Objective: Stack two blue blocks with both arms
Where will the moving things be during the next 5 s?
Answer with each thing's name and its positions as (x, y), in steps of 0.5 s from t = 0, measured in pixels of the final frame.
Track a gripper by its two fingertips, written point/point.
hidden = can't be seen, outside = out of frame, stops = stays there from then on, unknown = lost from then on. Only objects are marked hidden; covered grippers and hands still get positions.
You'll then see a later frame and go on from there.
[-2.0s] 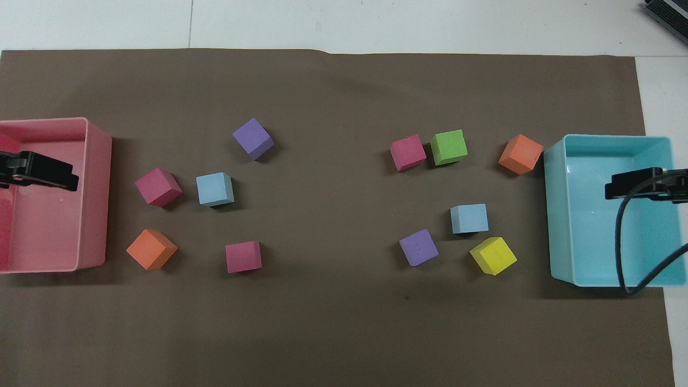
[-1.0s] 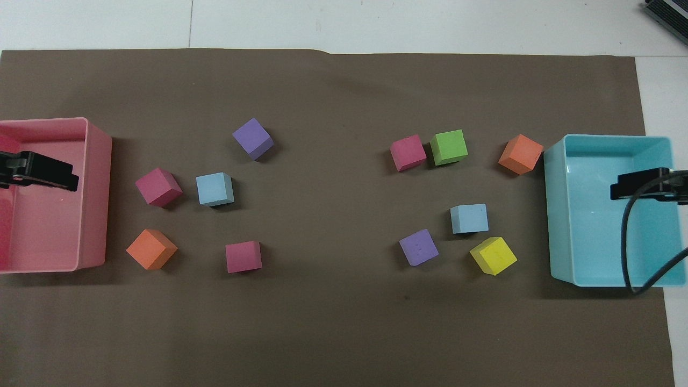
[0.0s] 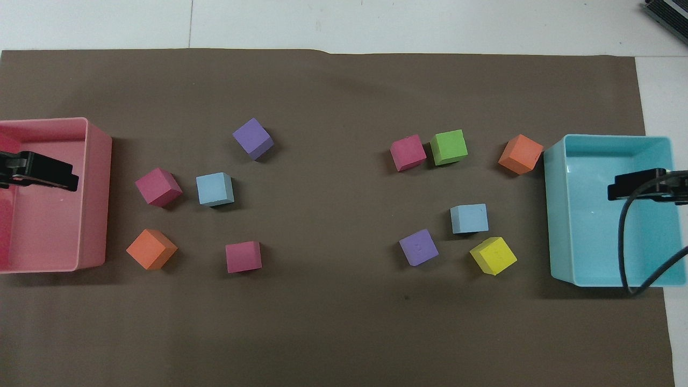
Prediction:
light blue block: (469, 218) (469, 218) (469, 218) (469, 218) (469, 218) (469, 218) (469, 218) (469, 218) (471, 215) (465, 202) (430, 185)
robot's right gripper: (676, 197)/(613, 193) (645, 201)/(585, 199) (610, 197)/(555, 197) (569, 197)/(518, 199) (517, 199)/(474, 200) (496, 208)/(457, 210) (490, 215)/(453, 217) (487, 219)/(451, 222) (480, 220)/(456, 222) (489, 200)/(463, 206) (453, 185)/(426, 191)

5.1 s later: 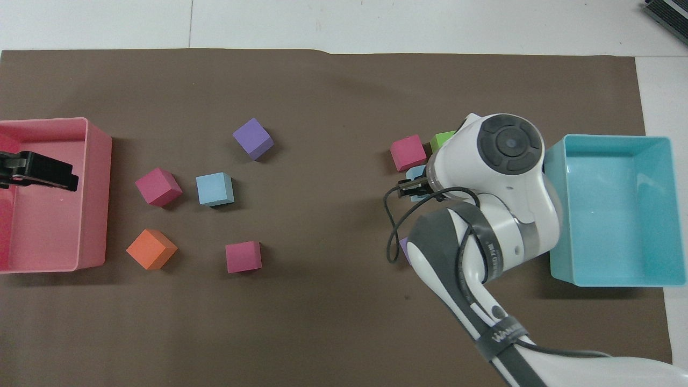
light blue block: (425, 183) hidden hidden hidden hidden (340, 204) stops
robot's left gripper: (68, 182)/(3, 181) (68, 182)/(3, 181) (68, 182)/(3, 181) (68, 182)/(3, 181) (69, 177)/(4, 176) (71, 168)/(7, 166) (96, 147)/(35, 146) (161, 145)/(108, 146) (209, 166)/(165, 170) (230, 185)/(191, 190) (234, 191)/(196, 197)
robot's right gripper: (441, 184)/(414, 190) (365, 196)/(339, 198) (341, 197)/(315, 198) (348, 203)/(323, 204) (350, 208)/(326, 209) (360, 191)/(319, 192) (415, 172)/(368, 170) (454, 171)/(407, 173) (440, 173)/(405, 176) (407, 179)/(387, 180) (380, 188)/(380, 188)

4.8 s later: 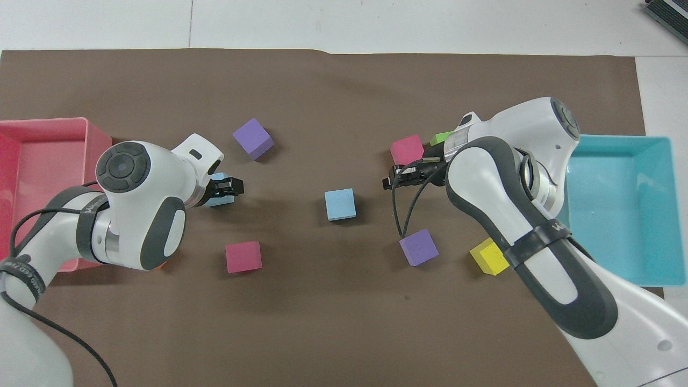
light blue block: (215, 189) (215, 189) (217, 189) (217, 184) (218, 167) (257, 159) (312, 175) hidden hidden hidden hidden
robot's left gripper: (233, 189)/(194, 195) (236, 191)/(199, 197) (231, 190)/(204, 194) (228, 185)/(205, 189) (230, 170)/(203, 172) (273, 161)/(246, 163) (318, 178)/(291, 180) (340, 190)/(314, 191) (355, 200)/(330, 201) (353, 205)/(328, 206) (352, 206)/(327, 207)
robot's right gripper: (389, 184)/(384, 184) (378, 193)/(378, 193) (370, 198)/(369, 198) stops

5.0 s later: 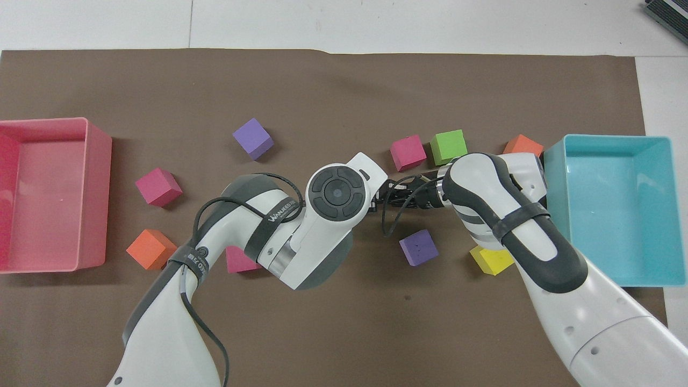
robot's left gripper: (352, 206)/(327, 207) (352, 206)/(327, 207) (360, 205)/(319, 207) (360, 198)/(318, 201) (324, 186)/(279, 189) (230, 185)/(184, 183) (153, 161)/(99, 157) (114, 138)/(54, 131) (68, 156)/(4, 149) (75, 174)/(14, 168) (75, 174)/(13, 168)
robot's right gripper: (369, 200)/(369, 200) (369, 200)/(369, 200) (369, 200)/(369, 200) (370, 198)/(369, 198) (383, 186)/(378, 183) (425, 179)/(397, 167) (484, 176)/(445, 176) (564, 161)/(520, 155) (622, 166)/(567, 161) (674, 189)/(610, 184) (673, 199)/(609, 194)

